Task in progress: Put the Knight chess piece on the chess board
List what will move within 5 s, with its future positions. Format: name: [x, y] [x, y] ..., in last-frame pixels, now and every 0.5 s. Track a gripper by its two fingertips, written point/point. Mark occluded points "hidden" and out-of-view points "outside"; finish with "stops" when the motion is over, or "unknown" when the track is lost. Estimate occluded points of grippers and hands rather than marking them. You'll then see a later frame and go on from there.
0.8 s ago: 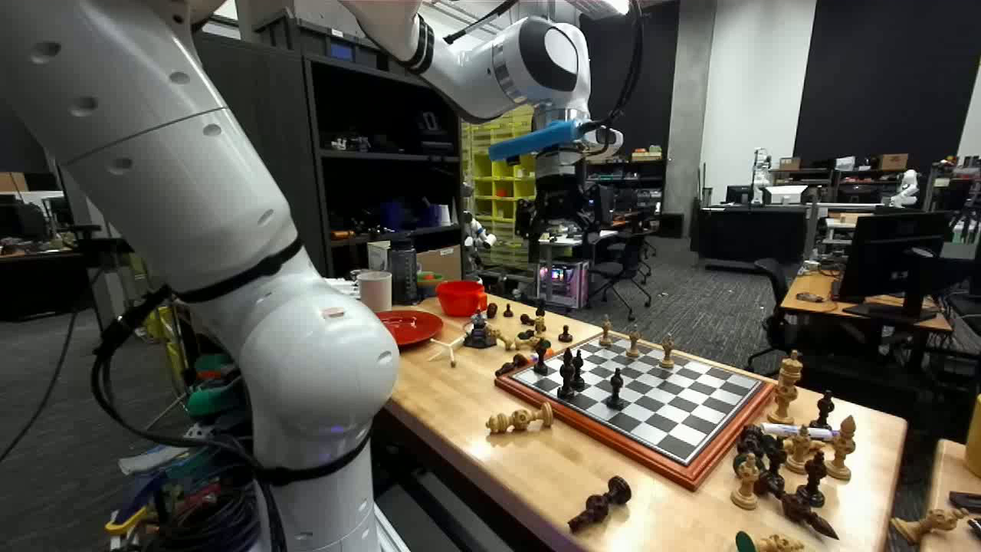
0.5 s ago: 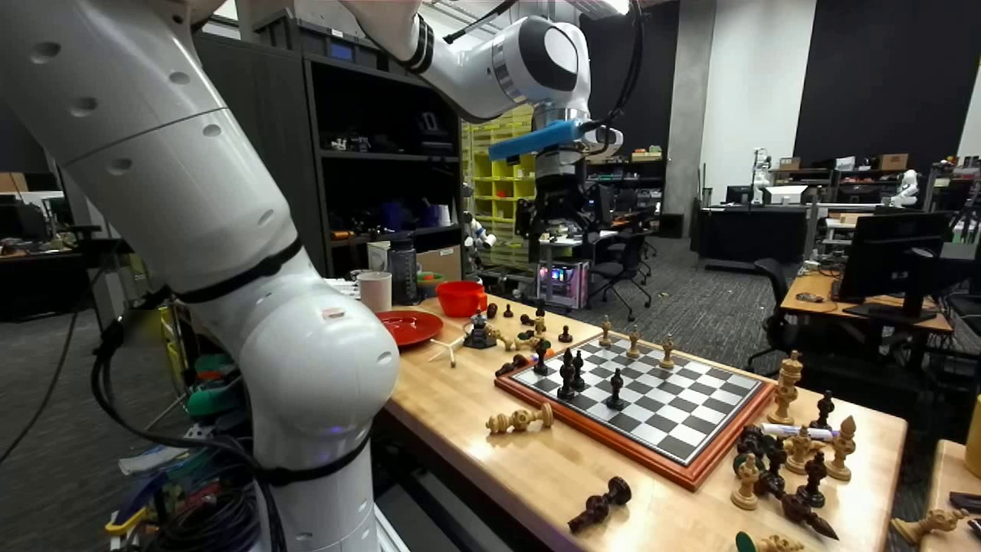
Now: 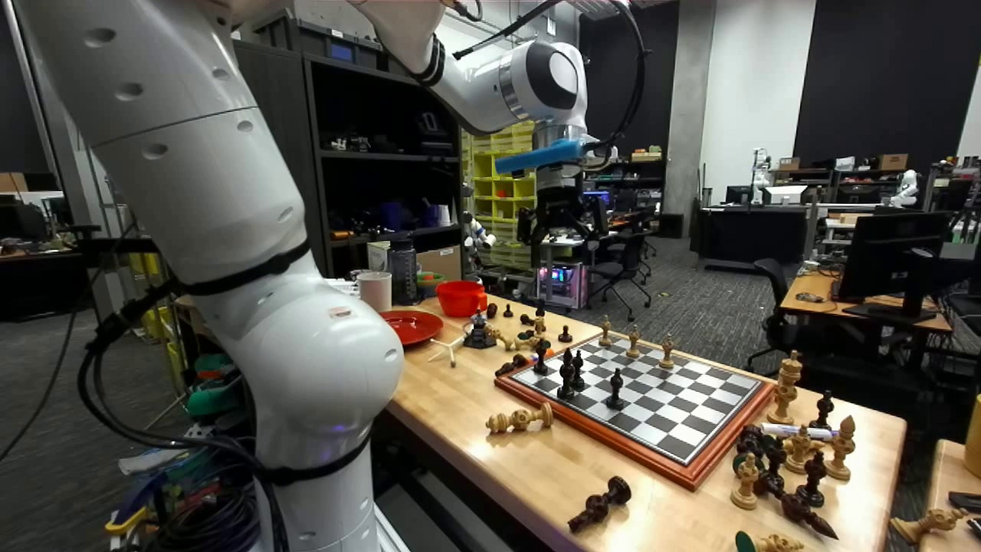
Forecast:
black knight chess piece: [540, 310] [540, 310] [540, 310] [540, 310] [540, 310] [540, 310] [540, 310] [540, 310] [540, 310] [541, 304] [554, 260]
gripper: [586, 269]/[538, 270] [564, 271]/[523, 273] [563, 272]/[523, 273] [558, 272]/[520, 273] [559, 281]/[524, 281] [564, 291]/[531, 289] [559, 297]/[527, 295] [558, 302]/[527, 299] [548, 307]/[532, 306] [543, 299]/[538, 299] [557, 248]/[551, 248]

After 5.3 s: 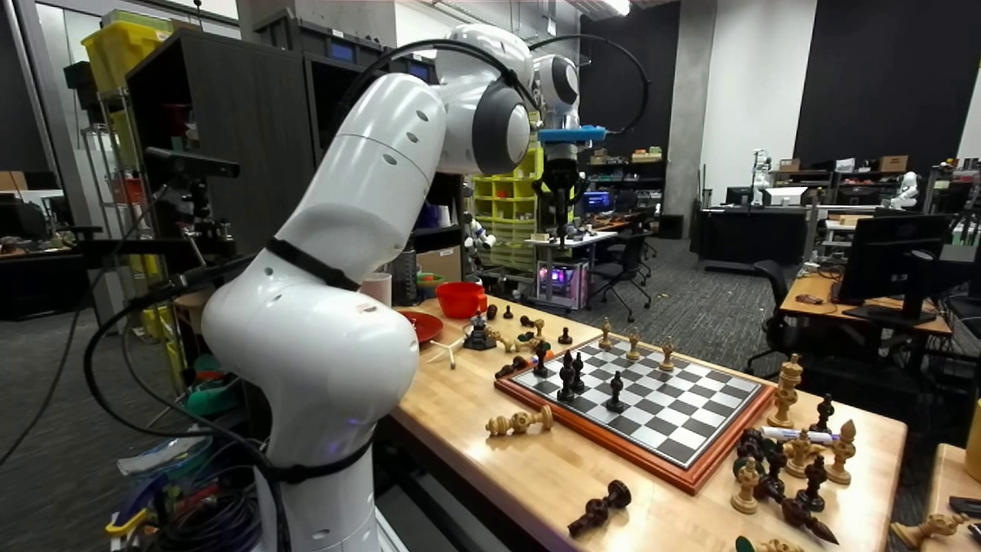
black knight chess piece: [561, 235] [561, 218] [559, 224] [552, 257] [544, 292] [541, 322] [541, 342] [541, 355] [541, 362] [541, 368] [541, 370]
gripper: [564, 222]/[558, 223] [565, 209]/[558, 209] [565, 214]/[558, 214] [558, 246]/[552, 246] [543, 267]/[537, 266] [549, 322]/[542, 321] [547, 330]/[540, 329] [545, 340]/[539, 338] [545, 347]/[539, 345] [547, 353]/[540, 351] [551, 354]/[538, 350]

